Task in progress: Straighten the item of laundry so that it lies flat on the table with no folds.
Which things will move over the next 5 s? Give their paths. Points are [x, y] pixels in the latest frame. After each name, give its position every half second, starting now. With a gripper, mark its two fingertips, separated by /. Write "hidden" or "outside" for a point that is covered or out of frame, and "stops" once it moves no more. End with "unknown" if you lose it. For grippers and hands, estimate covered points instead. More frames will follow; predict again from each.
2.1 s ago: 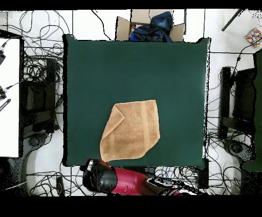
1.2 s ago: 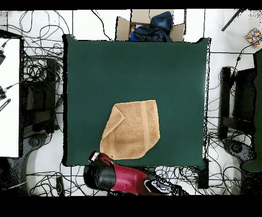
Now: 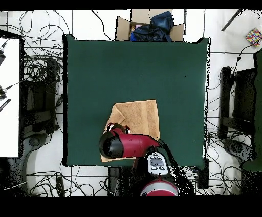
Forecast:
gripper: [117, 125]/[124, 126] [120, 121]/[127, 122] [124, 122]/[131, 124] [124, 123]/[130, 125] [124, 122]/[130, 125] [122, 122]/[129, 125] [116, 124]/[123, 126] [105, 127]/[112, 128] [100, 131]/[106, 133] [101, 136]/[108, 137] [110, 132]/[117, 132]

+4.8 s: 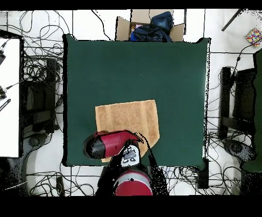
gripper: [105, 136]/[113, 136] [114, 129]/[122, 129] [117, 126]/[124, 126] [121, 118]/[128, 120] [125, 119]/[125, 119] [120, 117]/[120, 117] [112, 121]/[112, 121] [115, 126]/[115, 126] stops

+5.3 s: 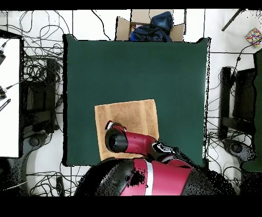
tan towel: [127, 129] [126, 129] [120, 125] [113, 121] [106, 117] stops
gripper: [115, 124]/[115, 124] [114, 124]/[114, 124] [105, 119]/[105, 119] [96, 114]/[96, 114] [92, 112]/[92, 112] [92, 112]/[92, 112] [94, 113]/[94, 113] [101, 117]/[101, 117] [103, 123]/[103, 123] [102, 119]/[102, 119] [112, 115]/[112, 115]

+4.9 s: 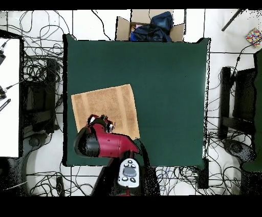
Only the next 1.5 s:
gripper: [105, 116]/[105, 116] [125, 117]/[125, 117] [133, 119]/[133, 119] [144, 120]/[144, 120]

